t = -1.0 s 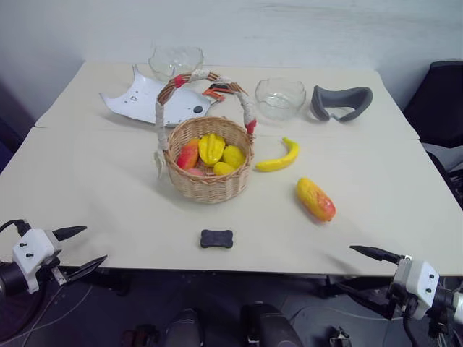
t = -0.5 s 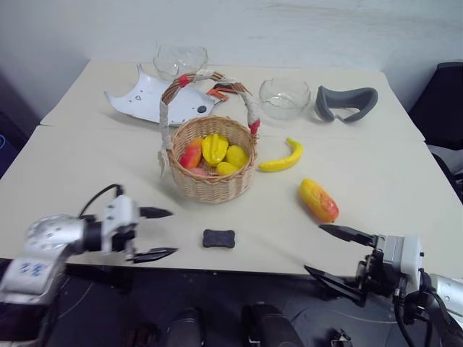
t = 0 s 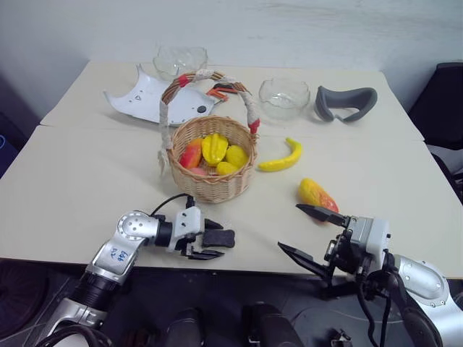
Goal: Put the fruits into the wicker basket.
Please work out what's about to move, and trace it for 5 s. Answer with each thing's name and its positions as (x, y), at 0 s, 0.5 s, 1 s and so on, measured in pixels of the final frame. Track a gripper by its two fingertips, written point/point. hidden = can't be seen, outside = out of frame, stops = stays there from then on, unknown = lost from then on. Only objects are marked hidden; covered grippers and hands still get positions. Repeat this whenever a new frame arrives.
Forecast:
dark grey sponge eraser: (218, 239) (149, 225) (84, 195) (90, 194) hidden (78, 201) (77, 201) (76, 201) (75, 201) (73, 202) (72, 203)
yellow-red mango: (318, 200) (313, 199) (318, 201) (320, 202) (310, 198) (315, 200) (276, 184) (224, 166) (201, 156) (199, 158) (197, 160)
yellow banana: (284, 158) (279, 157) (283, 159) (286, 160) (274, 158) (279, 157) (277, 156) (274, 155) (275, 154) stops
wicker basket: (211, 147) (205, 147) (211, 148) (213, 148) (201, 148) (204, 149) (202, 148) (199, 147) stops
left gripper: (224, 228)/(225, 254) (147, 223)/(150, 235) (76, 192)/(90, 197) (58, 165)/(86, 179) (165, 204)/(174, 241) (174, 210)/(183, 246) (161, 202)/(174, 234) (143, 193)/(162, 220) (141, 188)/(162, 214) (150, 183)/(171, 211) (160, 179)/(180, 208)
right gripper: (295, 205)/(277, 242) (283, 189)/(263, 226) (271, 177)/(252, 213) (346, 194)/(322, 224) (387, 228)/(357, 248) (326, 189)/(304, 204) (278, 171)/(259, 191) (226, 143)/(207, 169) (216, 138)/(203, 165) (235, 147)/(224, 170) (253, 157)/(245, 176)

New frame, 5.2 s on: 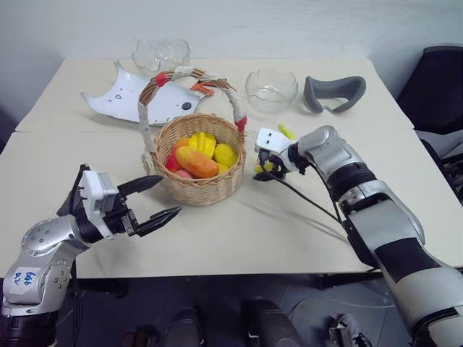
yellow-red mango: (197, 161) (195, 161) (193, 161) (196, 161) (194, 161) (192, 162) (197, 165) (241, 166) (286, 158) (332, 150) (356, 144)
yellow banana: (279, 153) (298, 160) (261, 153) (203, 147) (211, 151) (211, 153) (217, 155) (265, 160) (306, 160) (346, 160) (366, 159)
wicker basket: (198, 147) (195, 147) (193, 146) (195, 146) (193, 147) (192, 147) (199, 150) (250, 150) (298, 148) (345, 146) (371, 144)
left gripper: (163, 177)/(183, 207) (164, 176)/(183, 205) (155, 176)/(176, 203) (138, 178)/(162, 201) (130, 180)/(155, 203) (126, 180)/(152, 202) (135, 172)/(159, 194) (156, 163)/(178, 188) (158, 170)/(177, 195) (161, 177)/(176, 203) (157, 187)/(172, 213)
right gripper: (260, 160)/(253, 178) (269, 163)/(266, 171) (223, 148)/(224, 157) (157, 134)/(157, 156) (180, 135)/(180, 176) (246, 125)/(238, 153) (220, 123)/(216, 136) (271, 124)/(270, 128) (340, 146)/(327, 158) (409, 168)/(384, 189) (435, 197)/(410, 230)

